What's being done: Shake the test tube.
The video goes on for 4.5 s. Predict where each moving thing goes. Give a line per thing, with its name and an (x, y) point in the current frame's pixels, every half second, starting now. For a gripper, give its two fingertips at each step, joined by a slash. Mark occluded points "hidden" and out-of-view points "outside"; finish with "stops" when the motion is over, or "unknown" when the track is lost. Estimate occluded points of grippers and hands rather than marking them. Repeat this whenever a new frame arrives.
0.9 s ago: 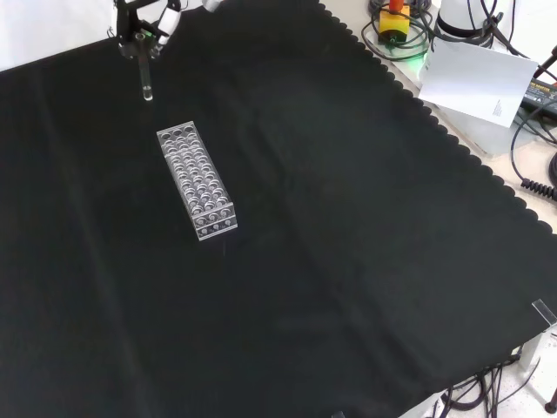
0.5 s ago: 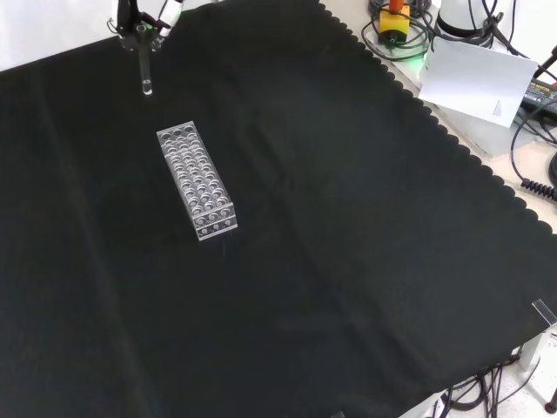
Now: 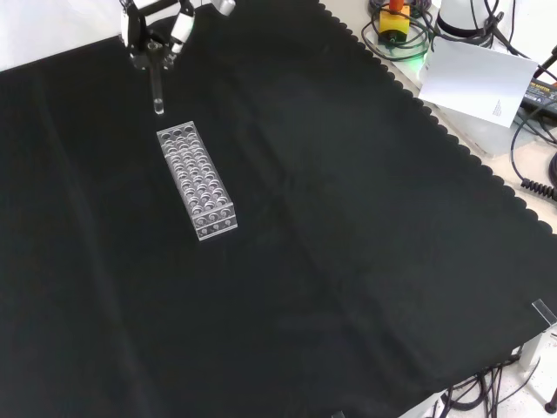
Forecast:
clear glass test tube: (156, 78) (174, 111) (185, 127) (171, 101) (156, 80) (159, 93) (171, 125) (168, 119) (161, 103) (154, 86)
robot gripper: (147, 65)/(162, 62) (165, 98)/(180, 95) (177, 114)/(191, 111) (162, 91)/(177, 88) (147, 70)/(161, 66) (150, 82)/(165, 79) (160, 112)/(176, 108) (158, 106)/(173, 102) (152, 91)/(167, 87) (146, 76)/(161, 72)

